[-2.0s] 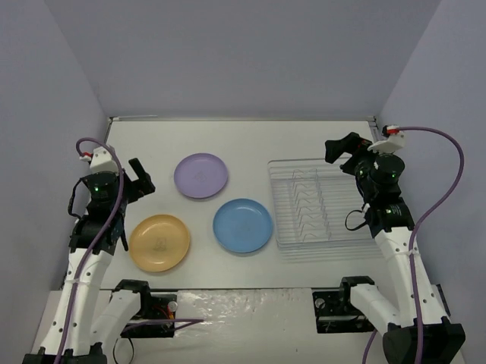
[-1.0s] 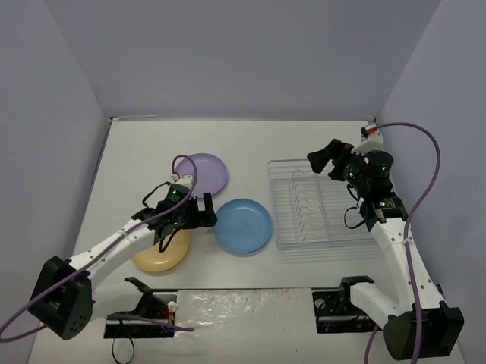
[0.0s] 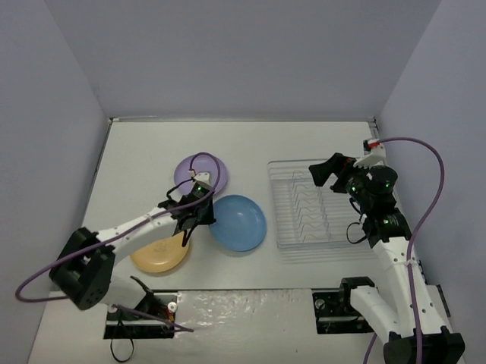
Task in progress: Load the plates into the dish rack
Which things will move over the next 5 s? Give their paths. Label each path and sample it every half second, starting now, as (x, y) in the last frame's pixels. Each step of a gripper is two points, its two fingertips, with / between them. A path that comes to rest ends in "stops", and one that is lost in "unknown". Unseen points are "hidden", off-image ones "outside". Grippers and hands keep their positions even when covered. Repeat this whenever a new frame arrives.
blue plate: (238, 223) (231, 201) (228, 198) (241, 172) (289, 146) hidden hidden (308, 166) (306, 170) stops
robot's left gripper: (210, 215)/(212, 215) (198, 186)/(200, 187) (204, 183)/(206, 183) (182, 169)/(211, 182) (155, 173)/(186, 174) (151, 187)/(180, 183) (153, 189)/(182, 185) (154, 189)/(183, 185) (155, 188)/(184, 185) (159, 187)/(187, 184) (149, 187)/(176, 180)
robot's right gripper: (310, 166)/(334, 169) (265, 172)/(283, 155) (237, 185)/(245, 170) (254, 162)/(256, 159) (302, 131)/(304, 127) (317, 144)/(316, 141) (315, 149)/(315, 146) (311, 151)/(311, 148) (306, 158)/(305, 155) (305, 167)/(303, 142) (295, 156)/(300, 124)

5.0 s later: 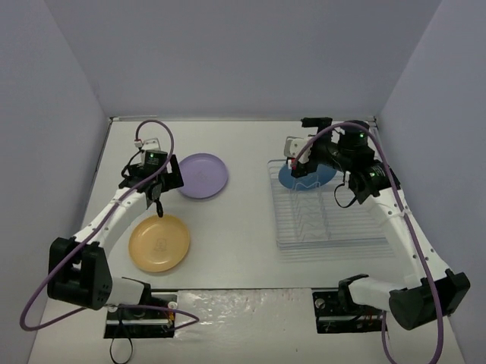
purple plate: (200, 175) (200, 175) (201, 176) (203, 181) (213, 185) (215, 190) (235, 179) (293, 156) (317, 179) (316, 182) (312, 183)
robot's left gripper: (149, 187)/(176, 180) (167, 181)/(187, 176) (175, 186)/(178, 185) (176, 177)/(178, 177) (182, 182)/(184, 182) (183, 186)/(184, 186) (170, 186)/(195, 186) (154, 191)/(181, 184) (133, 220)/(159, 204) (124, 236)/(149, 217) (121, 239)/(144, 218)
robot's right gripper: (293, 153)/(300, 121) (270, 123)/(301, 110) (281, 151)/(308, 158) (250, 179)/(278, 174) (232, 190)/(256, 179) (239, 186)/(242, 185) (262, 161)/(264, 160) (310, 140)/(311, 137) (320, 160)/(319, 158) (315, 152)/(315, 150) (308, 157)/(308, 155)

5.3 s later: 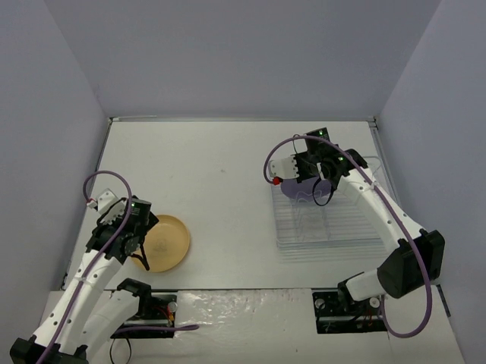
yellow plate: (159, 243) (159, 243) (159, 243) (159, 243) (159, 243) (161, 243) (166, 243) (171, 243) (233, 175) (298, 174) (320, 191)
robot's left gripper: (121, 239)/(145, 219) (121, 240)/(144, 219) (118, 245)/(140, 222) (123, 257)/(142, 235) (122, 262)/(140, 239) (121, 262)/(137, 237) (117, 258)/(134, 233) (121, 248)/(138, 223) (131, 213)/(149, 191) (130, 218)/(149, 197) (127, 222)/(148, 201)
robot's right gripper: (307, 162)/(307, 160) (304, 170)/(303, 165) (304, 177)/(300, 155) (270, 132)/(292, 103) (226, 155)/(251, 147) (186, 212)/(205, 197) (174, 232)/(186, 223) (186, 227)/(187, 226) (259, 136)/(260, 135) (300, 155)/(300, 153) (306, 180)/(305, 178)

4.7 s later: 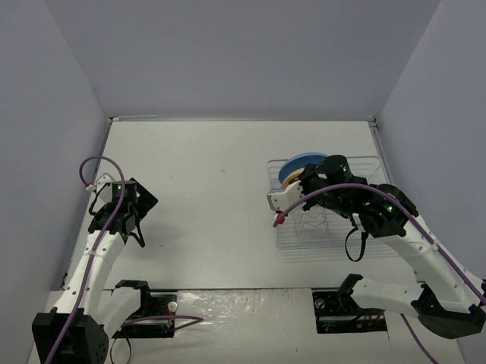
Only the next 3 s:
yellow plate: (317, 186) (321, 193) (319, 198) (316, 205) (315, 209) stops
robot's left gripper: (129, 220)/(149, 200) (127, 223)/(147, 202) (124, 224)/(145, 203) (122, 225)/(143, 204) (120, 225)/(141, 203) (119, 213)/(142, 193) (125, 199)/(150, 183)
robot's right gripper: (307, 168)/(306, 166) (304, 179)/(303, 177) (299, 182)/(298, 180) (296, 192)/(293, 187) (301, 204)/(284, 181) (271, 169)/(270, 135) (309, 155)/(342, 156)

